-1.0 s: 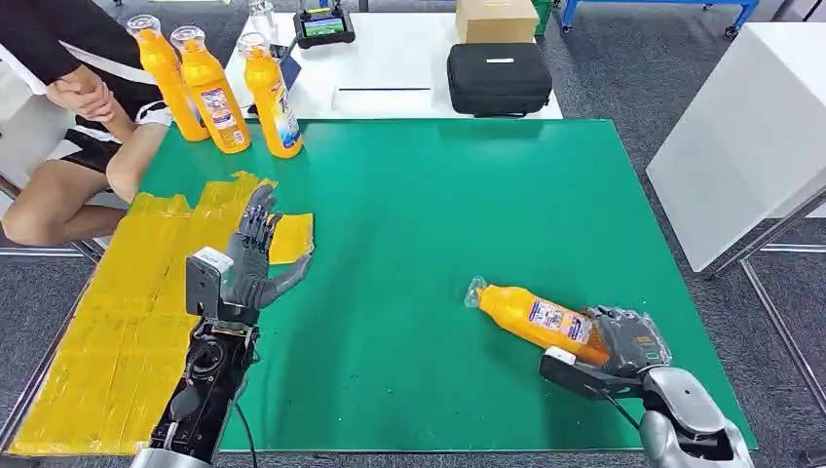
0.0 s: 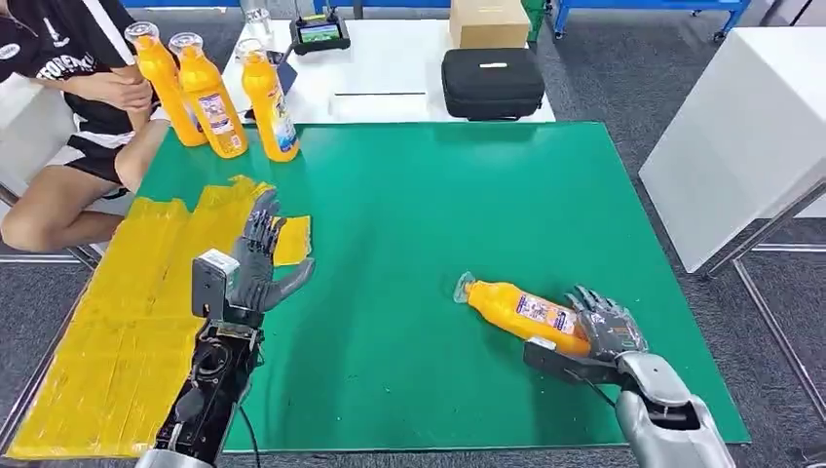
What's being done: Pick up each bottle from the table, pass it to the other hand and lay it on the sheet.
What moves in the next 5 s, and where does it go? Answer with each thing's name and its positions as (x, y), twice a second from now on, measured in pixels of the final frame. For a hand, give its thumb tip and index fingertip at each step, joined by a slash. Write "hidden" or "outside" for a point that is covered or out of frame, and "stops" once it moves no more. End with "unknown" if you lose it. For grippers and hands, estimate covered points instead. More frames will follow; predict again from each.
orange juice bottle: (528, 315) (525, 314) (515, 308) (494, 274) (483, 235) (411, 244) (354, 276) (347, 281) (355, 291) (339, 283) (292, 254)
left robot hand: (312, 261)/(274, 191) (320, 259)/(283, 186) (315, 262)/(276, 191) (344, 295)/(324, 209) (376, 304)/(364, 210) (374, 291)/(364, 203) (375, 292)/(368, 209) (370, 292)/(369, 226) (374, 301)/(369, 246) (361, 295)/(350, 241) (317, 268)/(294, 221)
right robot hand: (558, 346)/(573, 293) (552, 344)/(567, 295) (536, 343)/(556, 299) (502, 321)/(533, 278) (465, 296)/(516, 257) (403, 309)/(450, 267) (359, 342)/(391, 286) (354, 346)/(386, 292) (361, 358)/(391, 303) (379, 356)/(410, 295) (412, 340)/(448, 271)
human hand on the left: (137, 80)/(152, 91) (129, 97)/(143, 106) (111, 105)/(126, 115) (108, 96)/(123, 106) (115, 88)/(132, 97) (133, 77)/(148, 87) (134, 75)/(149, 84) (134, 74)/(148, 83) (123, 80)/(138, 91) stops
human hand on the right: (119, 76)/(103, 79) (114, 97)/(106, 109) (94, 100)/(81, 106) (91, 90)/(77, 94) (99, 83)/(84, 87) (114, 73)/(100, 77) (116, 71)/(100, 75) (115, 71)/(99, 75) (105, 75)/(89, 79) stops

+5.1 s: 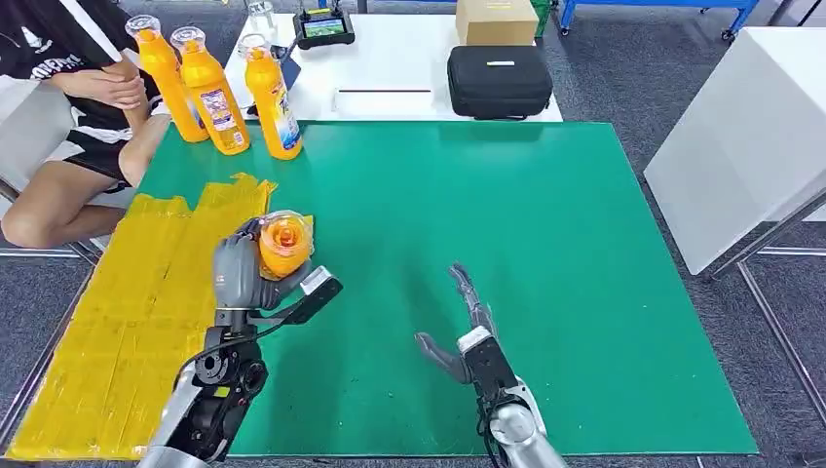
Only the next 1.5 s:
orange juice bottle: (283, 248) (265, 255) (276, 273) (254, 287)
left robot hand: (308, 262)/(283, 217) (292, 268)/(287, 217) (304, 289)/(316, 243) (293, 301)/(301, 254)
right robot hand: (418, 336)/(456, 266) (435, 331)/(472, 262) stops
human hand on the left: (128, 78)/(143, 88) (130, 76)/(146, 87) (119, 84)/(135, 93) (122, 96)/(137, 105)
human hand on the right: (110, 74)/(94, 76) (112, 72)/(97, 75) (102, 80)/(87, 83) (105, 91)/(90, 97)

